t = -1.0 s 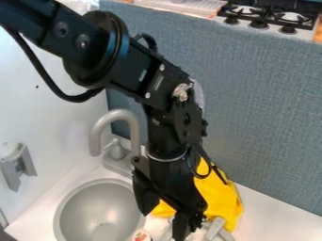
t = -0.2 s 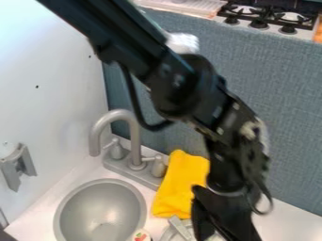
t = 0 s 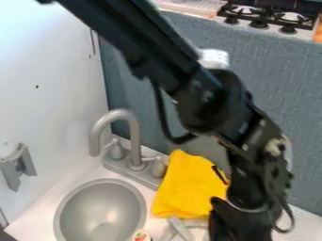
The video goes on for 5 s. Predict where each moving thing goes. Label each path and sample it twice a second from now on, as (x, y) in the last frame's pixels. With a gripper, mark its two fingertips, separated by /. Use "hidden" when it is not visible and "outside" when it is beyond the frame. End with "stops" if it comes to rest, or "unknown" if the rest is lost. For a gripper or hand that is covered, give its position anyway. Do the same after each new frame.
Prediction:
blue cup: hidden hidden hidden hidden hidden hidden hidden (170, 236) (175, 228) (192, 236) (200, 239)
black robot gripper: (219, 239)/(258, 239) outside outside outside outside outside outside (150, 232)/(157, 237) (155, 226)/(163, 230) (169, 238)/(178, 239) (174, 239)/(185, 239)

